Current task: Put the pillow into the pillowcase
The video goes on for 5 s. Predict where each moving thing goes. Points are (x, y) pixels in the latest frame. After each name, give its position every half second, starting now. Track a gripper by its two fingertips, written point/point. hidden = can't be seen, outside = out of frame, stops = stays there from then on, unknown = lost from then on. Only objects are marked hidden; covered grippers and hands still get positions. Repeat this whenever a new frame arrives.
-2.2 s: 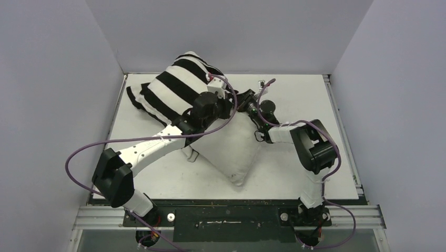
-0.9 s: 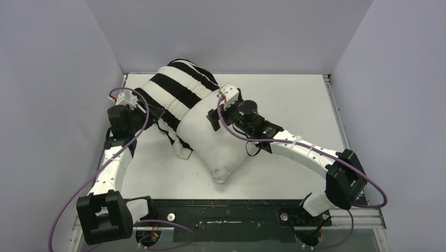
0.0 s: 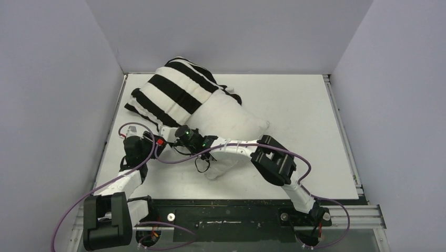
white pillow: (210, 120) (210, 117) (210, 114) (205, 109) (205, 109) (205, 109) (193, 108) (191, 118) (195, 120) stops
black-and-white striped pillowcase: (176, 93) (175, 92) (174, 90) (171, 85) (171, 85) (171, 85) (157, 90) (148, 109) (148, 112) stops
robot's left gripper: (165, 144)/(169, 138) (174, 136)/(182, 131) (183, 129)/(184, 128) (183, 137)/(186, 136) (165, 132)/(175, 124) (179, 127)/(180, 127) (190, 122)/(191, 122) (192, 153)/(194, 152) (183, 113)/(194, 111) (176, 96)/(187, 94) (186, 91)/(187, 91)
robot's right gripper: (187, 132)/(188, 130) (187, 127)/(188, 125) (187, 115)/(189, 113) (182, 105)/(184, 105) (183, 106)/(185, 105) (183, 105)/(185, 105) (183, 88)/(185, 88) (174, 119)/(177, 116) (208, 99)/(221, 91) (205, 95)/(216, 86) (207, 99)/(208, 98)

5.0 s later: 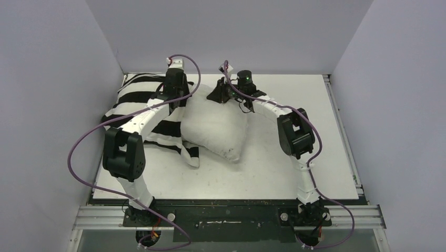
white pillow: (197, 121) (208, 123) (219, 124) (229, 125) (231, 124) (231, 121) (231, 118) (231, 116) (229, 113) stops
black-and-white striped pillowcase: (150, 112) (166, 104) (182, 96) (197, 89) (206, 86) stops
robot's left gripper: (186, 91)/(187, 91) (220, 96)/(221, 96) (210, 101)/(211, 100) (245, 99)/(246, 98) (223, 101)/(230, 98) (185, 114)/(191, 109) (197, 139)/(205, 133) (202, 133)/(203, 132) (209, 149)/(210, 148) (185, 130)/(195, 125) (201, 137)/(209, 132)
robot's right gripper: (207, 99)/(208, 98) (203, 94)/(204, 94) (219, 97)/(221, 97) (254, 99)/(256, 100) (247, 99)/(261, 101) (208, 116)/(226, 102) (211, 122)/(213, 120) (211, 116)/(213, 115) (208, 109)/(210, 108) (213, 106)/(215, 106) (212, 105)/(214, 104)

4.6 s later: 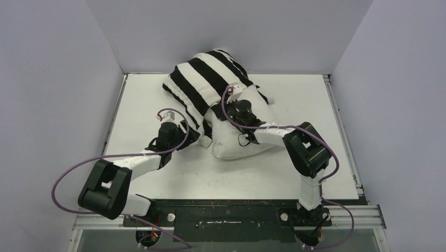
white pillow: (229, 111) (229, 111) (228, 110) (220, 126) (221, 139) (228, 135) (231, 131) (230, 130) (225, 127) (220, 122) (218, 127)
black-and-white striped pillowcase: (206, 84) (206, 84) (199, 85) (178, 98) (175, 118) (179, 116) (180, 113) (181, 112) (187, 109) (194, 109) (189, 115)
robot's left gripper: (188, 139)/(199, 133) (208, 135)/(209, 135) (216, 135)/(217, 135) (227, 104)/(229, 104) (237, 100)/(240, 100) (230, 83)/(242, 84) (222, 114)/(235, 117) (229, 112)/(231, 113) (269, 127)/(270, 128) (255, 117)/(258, 117) (219, 101)/(232, 103)
robot's right gripper: (213, 106)/(215, 106) (213, 105)/(214, 104) (218, 90)/(219, 90) (225, 89)/(226, 89) (234, 99)/(236, 103) (269, 82)/(283, 88) (261, 118)/(278, 120) (269, 132)/(283, 139) (256, 131)/(261, 135) (257, 120)/(263, 127) (246, 138)/(263, 135)

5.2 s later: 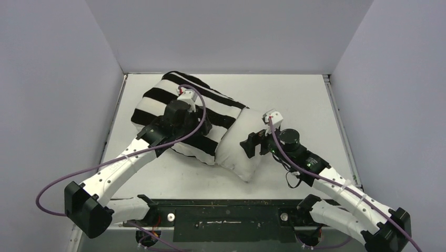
white pillow: (214, 129) (216, 124) (211, 119) (207, 113) (206, 109) (199, 112) (197, 130) (198, 138) (199, 137) stops
black-and-white striped pillowcase: (187, 116) (187, 115) (182, 108) (177, 101) (178, 100) (170, 106) (157, 120) (151, 126) (154, 121) (157, 118) (157, 117)
robot's left gripper: (198, 125)/(211, 125) (197, 124)/(207, 123) (192, 114)/(203, 113) (196, 143)/(207, 142) (213, 139)/(214, 139) (210, 128)/(211, 128) (219, 104)/(221, 105) (172, 102)/(186, 104) (179, 124)/(190, 126) (191, 119)/(192, 120) (190, 120)/(191, 120)
robot's right gripper: (240, 143)/(259, 132) (225, 164)/(237, 143) (226, 141)/(227, 139) (218, 134)/(220, 133) (221, 121)/(223, 121) (221, 119)/(222, 119) (222, 127)/(223, 127) (227, 120)/(229, 120) (230, 119)/(231, 119) (223, 122)/(236, 110) (206, 133)/(215, 110)

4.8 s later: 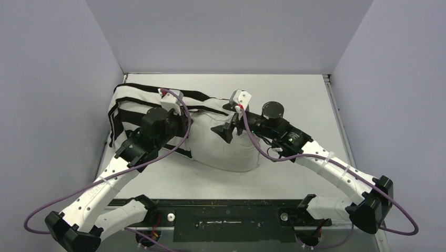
white pillow: (201, 135) (202, 134) (204, 131) (206, 129) (210, 130) (216, 131) (223, 132) (229, 132) (228, 130) (227, 124) (228, 124)
black-and-white striped pillowcase: (157, 117) (157, 116) (159, 112) (161, 108) (166, 107) (174, 106) (190, 95) (203, 87) (204, 86) (202, 87) (195, 93)
robot's left gripper: (191, 119)/(192, 120) (190, 120)/(192, 121) (182, 117)/(191, 118) (195, 112)/(198, 112) (214, 111)/(215, 111) (234, 119)/(236, 120) (246, 112)/(251, 115) (211, 98)/(218, 99) (206, 107)/(211, 107) (215, 101)/(216, 101) (218, 122)/(219, 122)
robot's right gripper: (211, 128)/(222, 107) (203, 131)/(210, 109) (214, 113)/(215, 111) (212, 114)/(214, 112) (217, 109)/(218, 108) (231, 105)/(233, 104) (245, 105)/(252, 107) (244, 108)/(263, 104) (222, 118)/(242, 113) (233, 107)/(235, 107) (233, 104)/(235, 105)

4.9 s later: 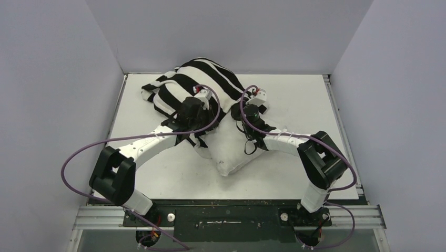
white pillow: (228, 124) (228, 123) (228, 122) (229, 121) (229, 118) (224, 115) (216, 113) (213, 114) (215, 116) (218, 116) (218, 118)
black-and-white striped pillowcase: (195, 93) (196, 94) (196, 95) (196, 96) (195, 95) (192, 91) (182, 91) (174, 95) (171, 99) stops
robot's left gripper: (218, 124)/(219, 124) (211, 115)/(214, 115) (175, 115)/(183, 111) (179, 138)/(185, 134) (194, 141)/(201, 137) (199, 132)/(200, 131) (201, 138)/(202, 137) (204, 152)/(205, 151) (195, 131)/(203, 129) (194, 99)/(206, 98) (207, 89)/(220, 90)
robot's right gripper: (233, 105)/(235, 105) (227, 108)/(245, 102) (206, 137)/(220, 118) (215, 126)/(216, 125) (216, 122)/(217, 121) (214, 119)/(216, 118) (209, 104)/(211, 104) (202, 116)/(205, 115) (214, 99)/(231, 96) (236, 79)/(252, 76) (231, 97)/(234, 96)

